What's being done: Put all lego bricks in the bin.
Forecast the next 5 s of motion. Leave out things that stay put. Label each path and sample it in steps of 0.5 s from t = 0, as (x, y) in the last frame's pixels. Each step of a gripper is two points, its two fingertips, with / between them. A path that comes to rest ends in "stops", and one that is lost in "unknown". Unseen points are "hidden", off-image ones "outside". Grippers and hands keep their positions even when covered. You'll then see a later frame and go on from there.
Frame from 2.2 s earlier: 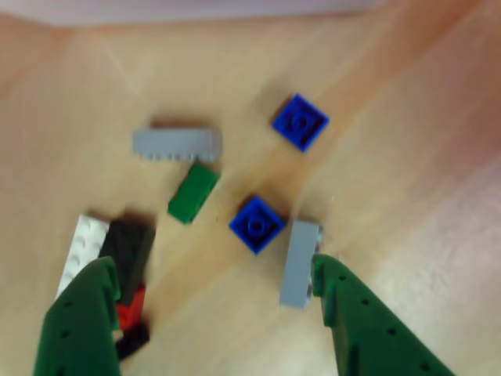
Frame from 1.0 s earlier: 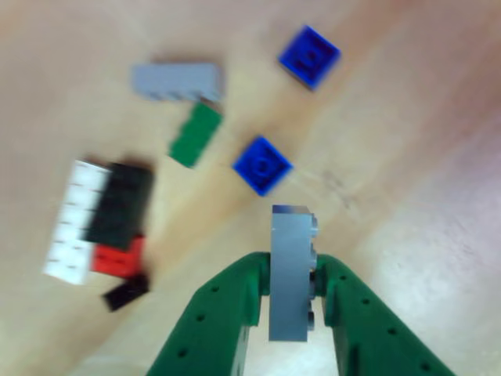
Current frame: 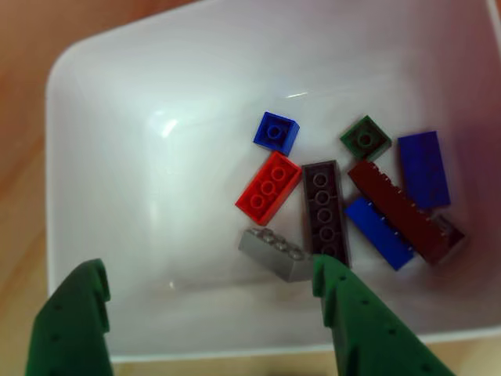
light gray lego brick: (276, 255) hidden hidden (389, 142) hidden hidden hidden hidden hidden (236, 108) (235, 165)
light gray lego brick: hidden (328, 233) (373, 60) (394, 186) (344, 204) (248, 150) (153, 97) (121, 86) (141, 103) (238, 194) (263, 279)
blue 2x2 lego brick: hidden hidden (490, 190) (454, 277) (401, 292) (337, 258) (273, 224) (245, 229) (271, 254) (284, 256) (286, 190)
blue 2x2 lego brick: hidden hidden hidden (470, 244) (433, 210) (369, 152) (306, 94) (289, 92) (304, 130) (334, 202) (343, 285)
red 2x2 lego brick: hidden hidden (264, 320) hidden hidden hidden (485, 309) (480, 336) (468, 371) (481, 370) hidden
white 2x6 lego plate: hidden hidden (203, 265) (292, 271) (265, 255) (161, 224) (57, 193) (16, 182) (19, 181) (154, 258) hidden
green lego brick: hidden hidden (386, 142) (392, 249) (344, 274) (259, 243) (174, 212) (137, 211) (135, 227) (240, 281) hidden
white plastic bin: (286, 168) hidden hidden (399, 59) hidden hidden hidden hidden hidden (239, 39) (240, 91)
green two-finger gripper: (98, 260)/(317, 255) (102, 260)/(317, 255) (109, 259)/(317, 255) (242, 258)/(316, 255) (273, 256)/(316, 255) (237, 253)/(316, 255) (201, 251)/(316, 255) (188, 251)/(316, 255) (229, 252)/(319, 255) (249, 251)/(320, 255) (190, 253)/(318, 255)

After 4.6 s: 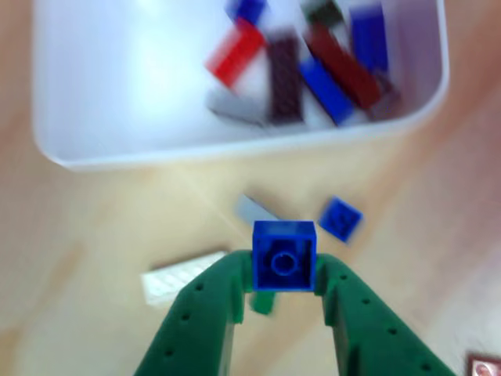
light gray lego brick: (236, 108) (235, 179) (233, 236) hidden hidden hidden hidden hidden hidden hidden hidden
light gray lego brick: (261, 216) (264, 295) (221, 288) (41, 6) hidden hidden hidden hidden (3, 78) hidden hidden
blue 2x2 lego brick: (284, 255) (286, 173) (287, 107) hidden hidden hidden hidden hidden hidden hidden hidden
blue 2x2 lego brick: (341, 219) (344, 302) (302, 295) (98, 8) (13, 24) (27, 10) (42, 27) (57, 44) (67, 55) hidden hidden
red 2x2 lego brick: (485, 369) hidden hidden (277, 178) (232, 252) (257, 246) (264, 234) (270, 222) (269, 224) (255, 247) (277, 276)
green lego brick: (266, 294) hidden hidden (35, 80) hidden hidden hidden hidden hidden hidden hidden
white plastic bin: (239, 39) (240, 104) (241, 157) hidden hidden hidden hidden hidden hidden hidden hidden
green two-finger gripper: (249, 251)/(319, 255) (175, 254)/(318, 255) (125, 255)/(316, 255) (160, 252)/(316, 255) (175, 250)/(316, 255) (205, 250)/(316, 254) (164, 254)/(316, 254) (123, 258)/(316, 255) (114, 258)/(316, 255) (155, 252)/(316, 253) (232, 251)/(318, 253)

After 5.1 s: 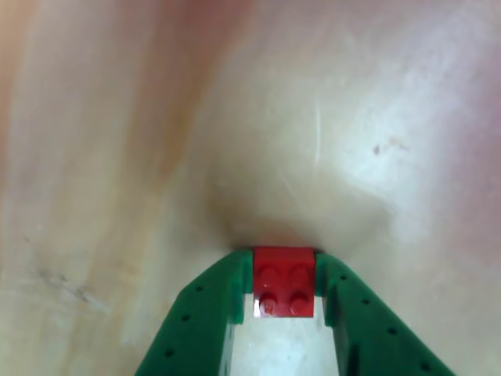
light gray lego brick: hidden (212, 153) hidden hidden hidden (243, 26) (225, 40) (206, 55) (195, 127) (218, 134) (283, 108)
light gray lego brick: hidden (247, 254) (262, 209) (277, 165) (263, 165) (206, 233) (208, 236) (210, 238) (206, 290) (221, 306) (268, 302)
blue 2x2 lego brick: hidden (250, 33) hidden hidden hidden hidden hidden hidden (324, 6) (350, 14) (410, 10)
blue 2x2 lego brick: hidden (321, 247) (348, 221) (375, 195) (378, 215) (344, 302) (348, 331) (351, 360) hidden hidden hidden
red 2x2 lego brick: (283, 282) (283, 284) hidden hidden hidden hidden hidden hidden hidden (380, 5) hidden
white 2x6 lego plate: hidden (185, 316) (168, 262) (151, 207) (113, 202) (44, 271) (39, 295) (35, 318) (32, 369) (43, 366) (81, 339)
green lego brick: hidden (257, 320) (254, 285) (251, 249) (225, 257) (163, 333) (161, 347) (160, 361) hidden hidden hidden
white plastic bin: hidden (202, 82) (281, 57) (360, 31) (377, 22) (301, 39) (290, 46) (279, 52) (271, 85) (279, 86) (308, 59)
green two-finger gripper: (250, 251)/(319, 253) (250, 253)/(319, 255) (196, 255)/(318, 255) (142, 257)/(317, 255) (123, 256)/(316, 255) (158, 251)/(317, 254) (159, 251)/(317, 254) (159, 251)/(316, 254) (169, 250)/(316, 257) (195, 250)/(316, 261) (259, 251)/(316, 255)

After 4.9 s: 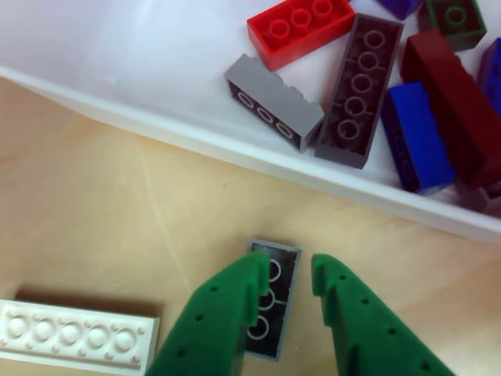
light gray lego brick: (274, 102) (320, 134) (366, 166) (402, 130) (413, 80) (412, 256) (215, 354) (174, 162) (124, 130) (75, 98) (18, 125)
light gray lego brick: (268, 300) (267, 308) (265, 317) (247, 291) (275, 279) (284, 282) (271, 307) (229, 133) (176, 93) (124, 53) (53, 64)
blue 2x2 lego brick: (403, 2) (437, 39) (471, 75) hidden hidden (478, 239) (298, 232) (318, 70) (263, 40) (208, 11) (148, 8)
blue 2x2 lego brick: hidden hidden hidden hidden hidden hidden hidden hidden hidden (237, 257) (218, 277)
red 2x2 lego brick: hidden hidden hidden hidden hidden (497, 225) (329, 208) (370, 63) (312, 35) (254, 6) (201, 1)
white 2x6 lego plate: (72, 338) (117, 346) (163, 354) (150, 336) (106, 334) hidden hidden hidden hidden hidden hidden
green lego brick: hidden hidden hidden hidden hidden hidden hidden hidden hidden (52, 223) (11, 266)
small dark brown lego brick: hidden hidden hidden hidden hidden hidden hidden hidden hidden (46, 275) (10, 331)
white plastic bin: (301, 55) (333, 74) (365, 94) (363, 72) (352, 52) (421, 204) (247, 262) (250, 129) (199, 94) (147, 58) (103, 79)
green two-finger gripper: (265, 251)/(316, 255) (234, 251)/(316, 255) (202, 250)/(316, 255) (181, 250)/(316, 255) (235, 251)/(319, 253) (250, 252)/(320, 255) (185, 250)/(316, 255) (153, 252)/(316, 255) (144, 254)/(316, 255) (135, 255)/(316, 256) (205, 250)/(316, 255)

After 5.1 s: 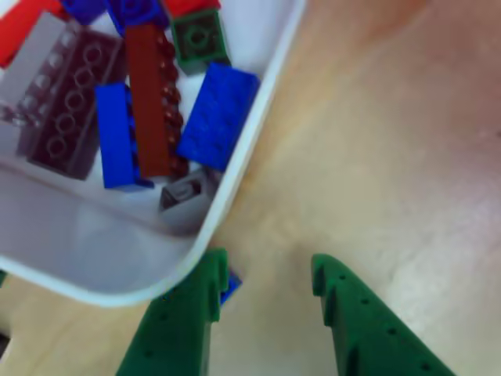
light gray lego brick: (6, 133) (9, 255) hidden hidden hidden hidden hidden hidden hidden (288, 239) (249, 296)
light gray lego brick: (38, 69) (31, 196) hidden hidden hidden hidden hidden hidden hidden (305, 191) (236, 313)
blue 2x2 lego brick: (136, 9) (105, 129) hidden hidden hidden hidden hidden hidden hidden (350, 137) (286, 248)
blue 2x2 lego brick: (213, 282) hidden (19, 327) hidden (217, 240) (219, 231) (230, 241) (251, 268) (269, 274) (283, 278) (343, 265)
red 2x2 lego brick: (190, 2) (143, 108) hidden hidden hidden hidden hidden hidden hidden (376, 116) (315, 224)
white 2x6 lego plate: hidden hidden hidden (114, 107) hidden hidden hidden hidden hidden (240, 304) hidden
green lego brick: (1, 277) hidden hidden (189, 206) (360, 44) hidden hidden hidden hidden (317, 357) hidden
small dark brown lego brick: (2, 345) hidden hidden (153, 250) (333, 93) hidden hidden (414, 2) hidden hidden hidden
white plastic bin: (94, 86) (67, 125) (145, 21) (339, 13) hidden hidden hidden hidden hidden (310, 145) (266, 219)
green two-finger gripper: (223, 249)/(316, 255) (228, 249)/(316, 255) (195, 250)/(316, 255) (184, 249)/(316, 254) (177, 251)/(317, 256) (178, 251)/(317, 256) (183, 251)/(316, 255) (199, 251)/(317, 254) (227, 252)/(318, 255) (249, 252)/(318, 255) (167, 251)/(316, 255)

